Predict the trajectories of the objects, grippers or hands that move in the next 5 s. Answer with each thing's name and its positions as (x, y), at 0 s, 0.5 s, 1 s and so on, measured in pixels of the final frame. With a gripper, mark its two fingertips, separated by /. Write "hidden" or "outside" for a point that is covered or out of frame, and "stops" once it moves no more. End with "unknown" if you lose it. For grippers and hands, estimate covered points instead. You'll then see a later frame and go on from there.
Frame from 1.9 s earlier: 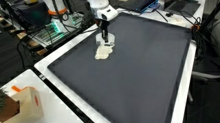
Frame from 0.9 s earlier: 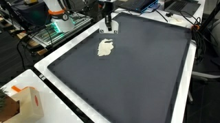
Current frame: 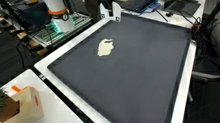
white scraper with markers: (110, 12) (111, 9) (112, 8) (111, 9) (109, 10) (108, 14) (108, 21) (107, 27) (106, 31) (104, 32) (103, 31)
gripper: (112, 16)/(112, 16) (113, 13)/(113, 13) (113, 13)/(113, 13) (114, 12)/(114, 12) (112, 12)/(112, 12) (110, 17)/(110, 17) (109, 24)/(109, 24) (108, 29)/(108, 29) (107, 32)/(107, 31) (106, 35)/(106, 35) (104, 34)/(104, 34)

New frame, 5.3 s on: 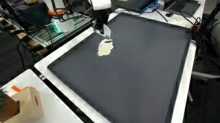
white scraper with markers: (102, 31) (100, 32) (99, 33) (98, 34) (98, 36) (100, 37) (102, 37) (102, 34) (102, 34) (102, 34) (102, 38)
gripper: (102, 34)/(103, 34) (100, 35)/(100, 35) (99, 36)/(99, 36) (98, 38)/(98, 37) (97, 39)/(98, 39) (100, 40)/(100, 40) (102, 40)/(102, 40) (103, 38)/(103, 37) (103, 35)/(103, 35) (104, 35)/(104, 35) (102, 42)/(103, 42)

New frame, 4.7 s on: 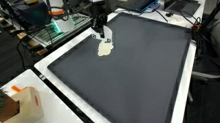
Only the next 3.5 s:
white scraper with markers: (102, 35) (102, 40) (101, 44) (102, 48) (105, 49) (107, 50) (105, 50) (101, 50)
gripper: (103, 38)/(103, 37) (101, 44)/(102, 44) (101, 48)/(101, 47) (102, 51)/(102, 51) (107, 52)/(107, 52) (109, 53)/(109, 53) (107, 53)/(107, 53) (102, 53)/(102, 53)

